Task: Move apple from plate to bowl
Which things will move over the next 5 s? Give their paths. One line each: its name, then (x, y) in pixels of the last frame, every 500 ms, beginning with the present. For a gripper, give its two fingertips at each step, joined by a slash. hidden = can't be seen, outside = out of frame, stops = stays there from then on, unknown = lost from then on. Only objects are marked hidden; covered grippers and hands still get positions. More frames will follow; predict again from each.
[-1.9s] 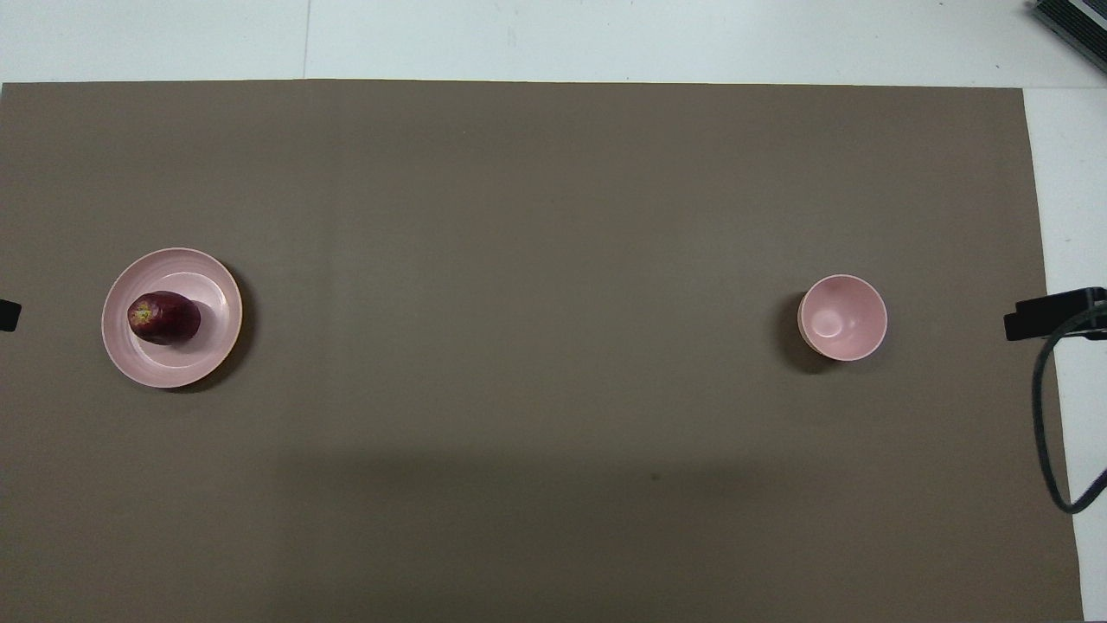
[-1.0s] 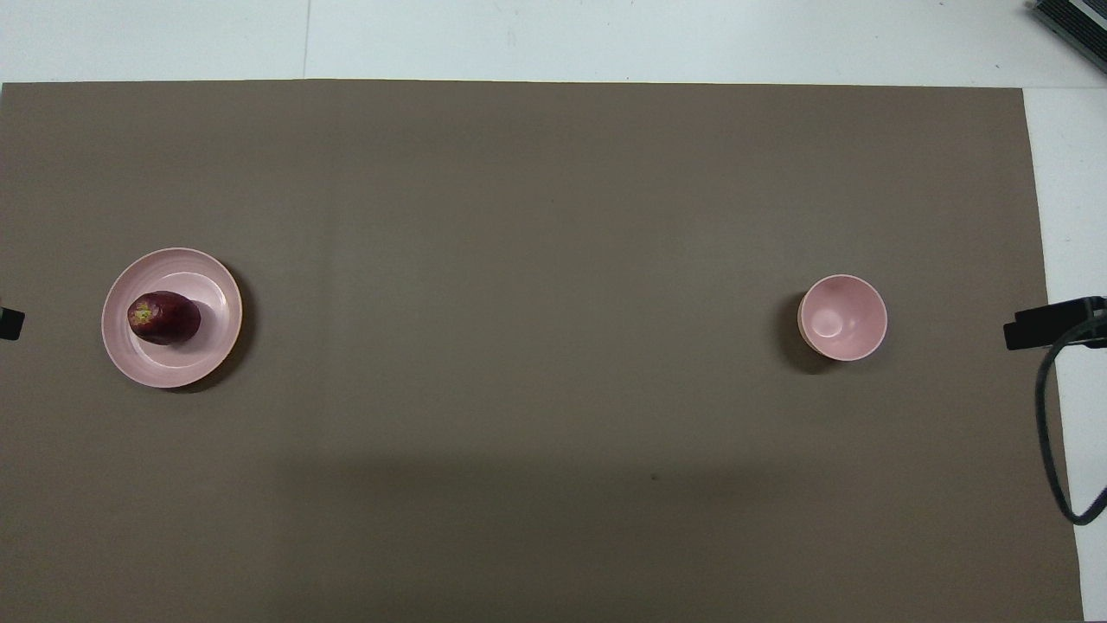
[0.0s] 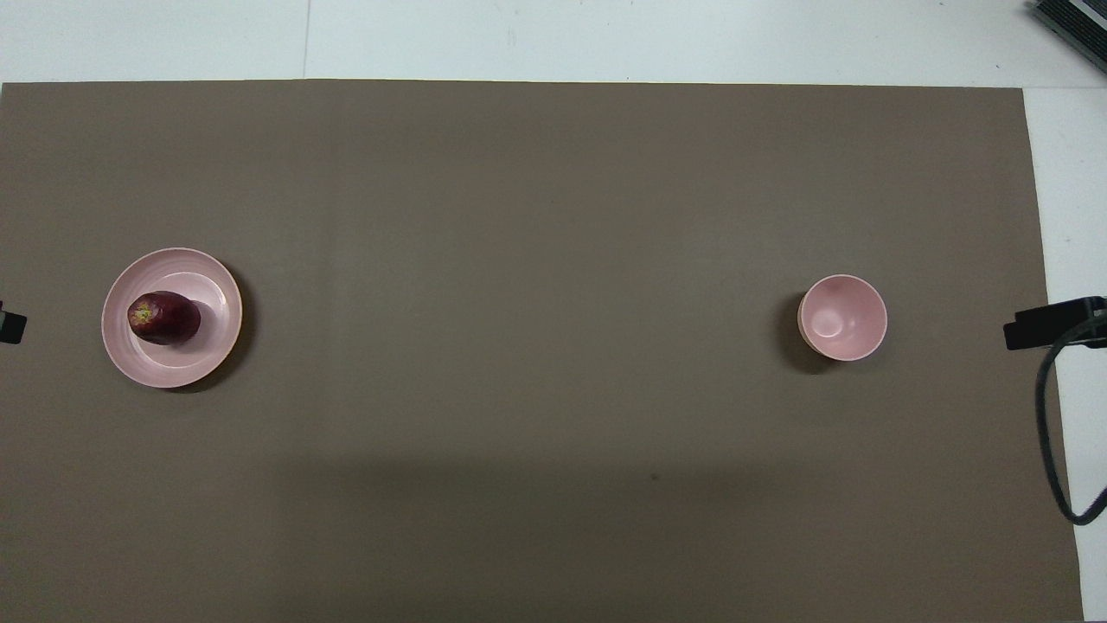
dark red apple: (164, 317) (164, 317) (164, 317) (164, 317) (164, 317) (161, 317) (159, 316) (169, 318) (210, 332) (311, 348) (401, 360)
robot's left gripper: (15, 329)/outside (51, 320)/outside (143, 300)/(62, 291) (139, 300)/(68, 284) (172, 294)/(109, 279) (183, 319)/(122, 305) (176, 316)/(132, 306) (171, 308)/(124, 298) (234, 335)/(191, 328) (338, 339)/(299, 338) (413, 342)/(379, 346)
robot's right gripper: outside/(1016, 336) outside/(1017, 336) outside/(1017, 336) outside/(1017, 336) outside/(1017, 336) outside/(1017, 337) outside/(1017, 337) outside/(1014, 337) (1094, 332)/(994, 330) (926, 347)/(845, 310) (774, 339)/(716, 275)

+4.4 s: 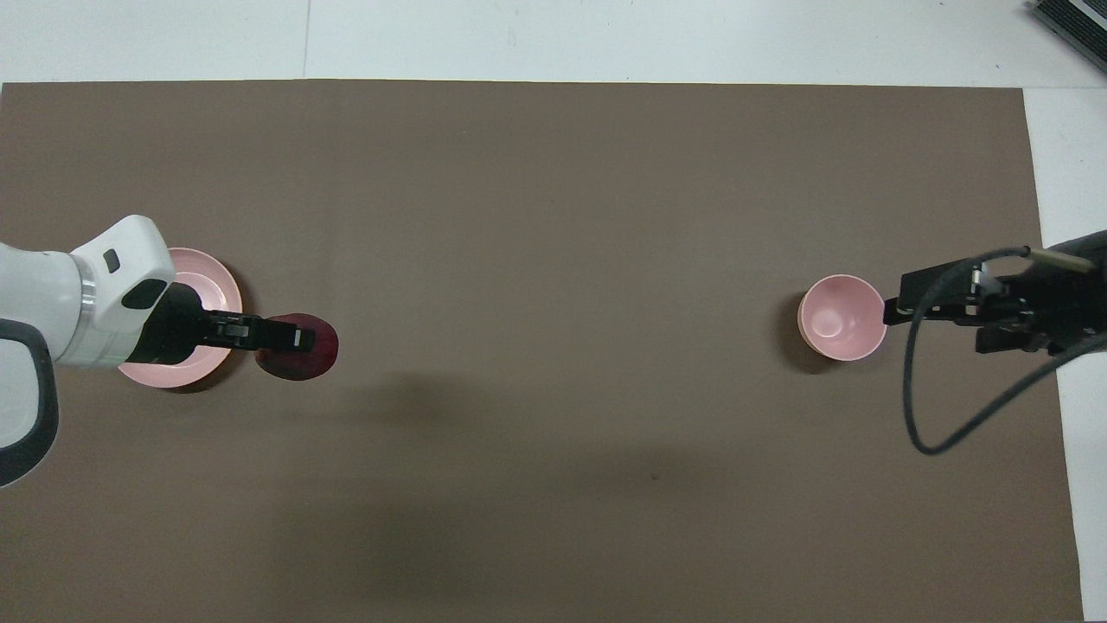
dark red apple: (296, 346) (385, 358) (470, 361) (510, 339) (532, 329) (536, 331) (537, 333) (540, 335) (585, 333) (681, 330) (793, 322)
robot's left gripper: (320, 339)/(281, 336) (402, 341)/(368, 345) (476, 346)/(441, 354) (527, 313)/(491, 325) (542, 311)/(505, 324) (543, 311)/(506, 325) (545, 315)/(508, 329) (546, 315)/(506, 331) (547, 319)/(496, 339) (468, 384)/(405, 382) (300, 359)/(228, 355)
robot's right gripper: (956, 342)/(871, 311) (803, 342)/(741, 283) (662, 328)/(624, 250) (600, 349)/(571, 267) (586, 359)/(558, 277) (566, 372)/(536, 289) (552, 370)/(526, 301) (552, 369)/(527, 304) (574, 365)/(548, 302) (691, 353)/(652, 301) (822, 329)/(768, 311)

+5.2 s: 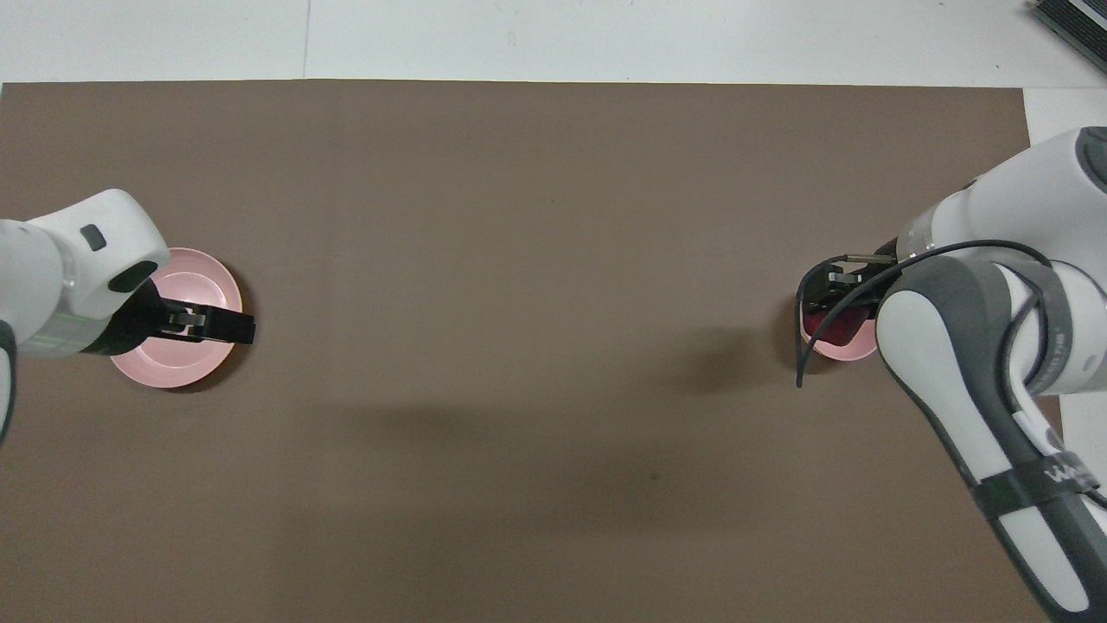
robot's left gripper: (252, 335)/(173, 328) (49, 305)/outside outside outside stops
robot's right gripper: (863, 312)/(808, 306) (881, 303)/(829, 307) (874, 305)/(823, 309) (877, 313)/(827, 317) (873, 317)/(824, 321) (867, 321)/(818, 325) (864, 320)/(816, 324) (869, 320)/(813, 324) (878, 308)/(817, 313) (942, 285)/(869, 291) (1067, 297)/(974, 299)

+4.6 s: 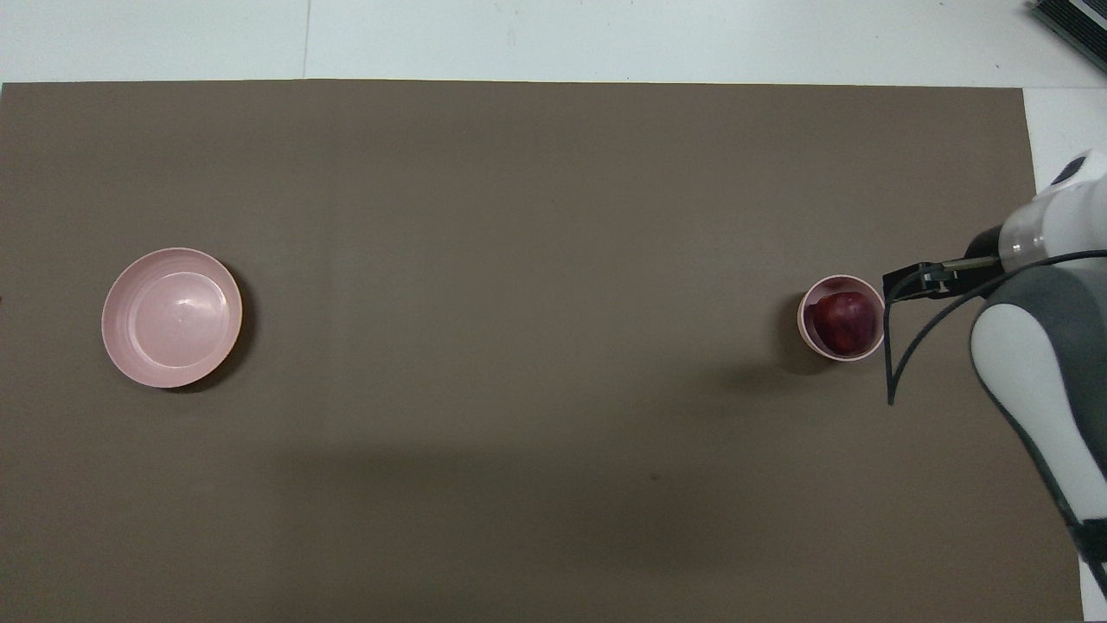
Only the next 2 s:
robot's right gripper: (970, 288)/(893, 294) (1099, 298)/(1002, 298) outside/(1067, 309) outside/(1056, 329) outside/(1043, 351)

